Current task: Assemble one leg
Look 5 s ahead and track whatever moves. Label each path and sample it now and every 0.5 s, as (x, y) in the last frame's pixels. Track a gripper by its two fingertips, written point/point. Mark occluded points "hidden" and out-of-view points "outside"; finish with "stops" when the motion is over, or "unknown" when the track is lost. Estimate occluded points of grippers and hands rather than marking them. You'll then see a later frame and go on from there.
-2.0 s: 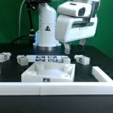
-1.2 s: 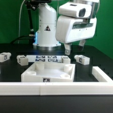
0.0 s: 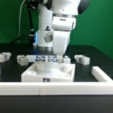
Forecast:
white square tabletop: (50, 73) (50, 73) (50, 73) (49, 73) (53, 74) (59, 74) (67, 75) (77, 75) stops
gripper: (61, 61)/(64, 56) (57, 68)/(59, 63) (57, 69)/(59, 66) (58, 68)/(58, 67) (57, 68)/(57, 67) (58, 68)/(58, 67) (69, 69)/(68, 69) (75, 70)/(75, 69) (76, 72)/(74, 67) (76, 73)/(73, 67) (78, 59)/(77, 56)

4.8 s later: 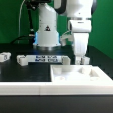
white tagged table leg: (82, 60) (82, 60) (82, 60) (82, 60) (82, 60) (82, 60) (82, 60) (82, 60) (82, 60) (83, 58) (84, 52)
gripper: (77, 66)/(75, 62) (78, 57)/(78, 54) (76, 57)/(82, 54) (83, 57)/(94, 55) (82, 57)/(94, 55) (84, 57)/(95, 55) (83, 59)/(93, 57) (81, 62)/(91, 59) (81, 63)/(90, 60) (84, 62)/(88, 61) (84, 56)/(89, 55)

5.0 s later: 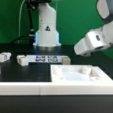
white tagged table leg: (84, 52) (84, 50) (84, 49) (85, 50) (86, 47) (85, 47) (86, 47) (85, 48) (85, 51) (89, 55) (92, 60)
gripper: (84, 56)/(89, 55) (84, 50)/(89, 49) (84, 48)/(89, 47) (85, 49)/(90, 48) (84, 41)/(90, 41) (84, 42)/(90, 42) (83, 39)/(90, 39) (83, 40)/(91, 40) (85, 40)/(93, 40) (90, 44)/(99, 44) (90, 49)/(99, 49)

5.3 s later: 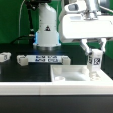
white tagged table leg: (95, 62) (98, 63) (97, 66) stops
gripper: (91, 53)/(99, 52) (95, 55)/(103, 55) (93, 59)/(101, 59) (93, 61)/(102, 60) (88, 62)/(106, 60) (89, 59)/(107, 58) (89, 61)/(108, 59) (90, 61)/(108, 58) (89, 62)/(107, 58) (89, 62)/(108, 59) (93, 62)/(104, 60)

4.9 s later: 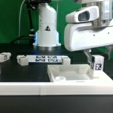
gripper: (93, 62)/(104, 60) (94, 62)/(103, 60) (93, 61)/(103, 61) (92, 61)/(101, 62) (89, 61)/(103, 62) (89, 61)/(110, 61) (89, 61)/(109, 60) (87, 63)/(105, 61) (92, 62)/(100, 61) (90, 62)/(100, 62) (93, 62)/(101, 63)

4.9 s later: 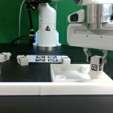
white tagged table leg: (96, 67) (97, 68) (97, 68) (97, 68) (96, 68) (95, 68) (94, 68) (96, 68) (97, 69) stops
gripper: (92, 62)/(101, 63) (93, 62)/(99, 64) (87, 61)/(105, 64) (88, 61)/(110, 63) (86, 62)/(107, 62) (92, 62)/(101, 62) (90, 62)/(100, 63) (91, 62)/(100, 64) (93, 62)/(98, 64) (90, 61)/(102, 65) (87, 62)/(107, 65)

